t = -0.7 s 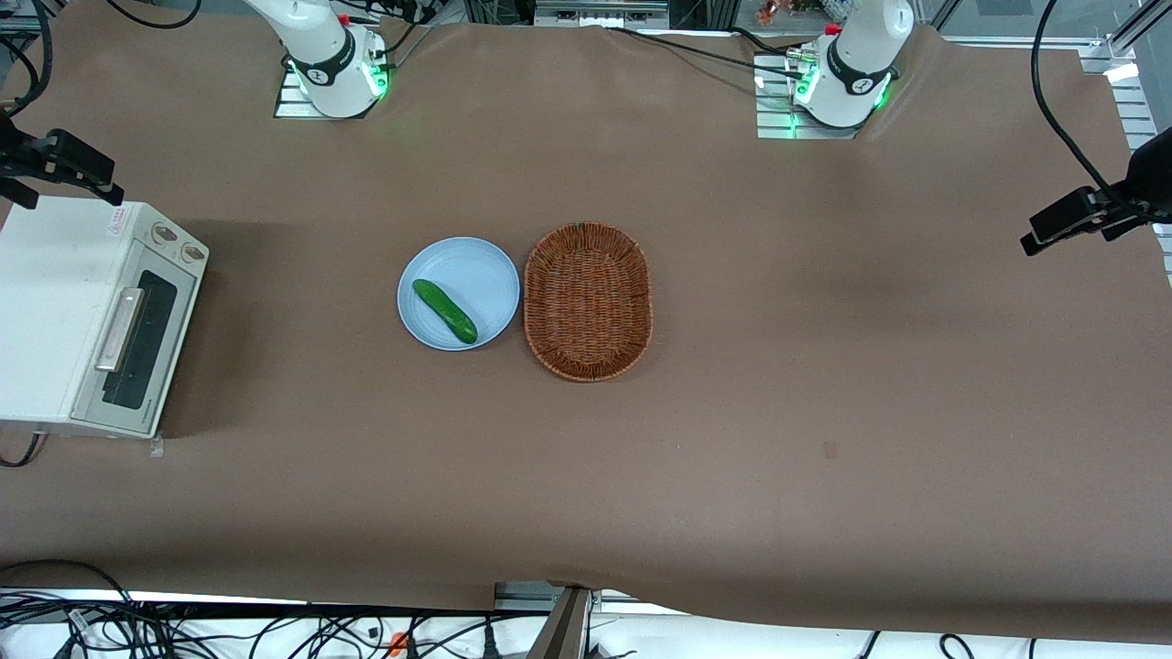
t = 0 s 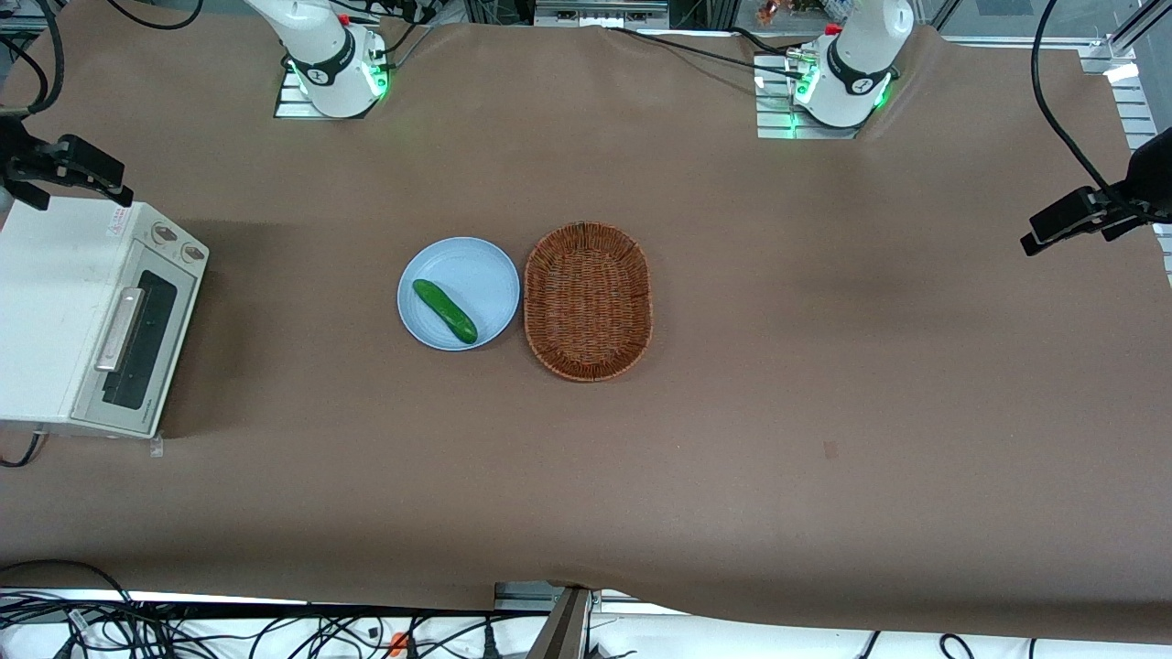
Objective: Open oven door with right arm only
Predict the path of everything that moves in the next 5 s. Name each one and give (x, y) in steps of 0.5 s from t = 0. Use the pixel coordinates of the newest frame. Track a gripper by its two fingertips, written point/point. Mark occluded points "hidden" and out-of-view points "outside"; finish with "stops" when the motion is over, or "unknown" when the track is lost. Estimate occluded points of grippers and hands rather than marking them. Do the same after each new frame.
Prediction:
oven door with glass window: (137, 342) (137, 342) (137, 342) (137, 342) (137, 342) (137, 342) (137, 342) (137, 342) (137, 342) (151, 342) (171, 345)
left gripper: (48, 200)/(38, 207) (52, 203)/(44, 211) (55, 205)/(48, 214) (73, 210)/(65, 218) (93, 249)/(82, 259) (109, 297)/(93, 304) (124, 331)/(103, 331) (128, 330)/(108, 330) (127, 328)/(113, 328) (155, 330)/(143, 330) (191, 337)/(179, 337)

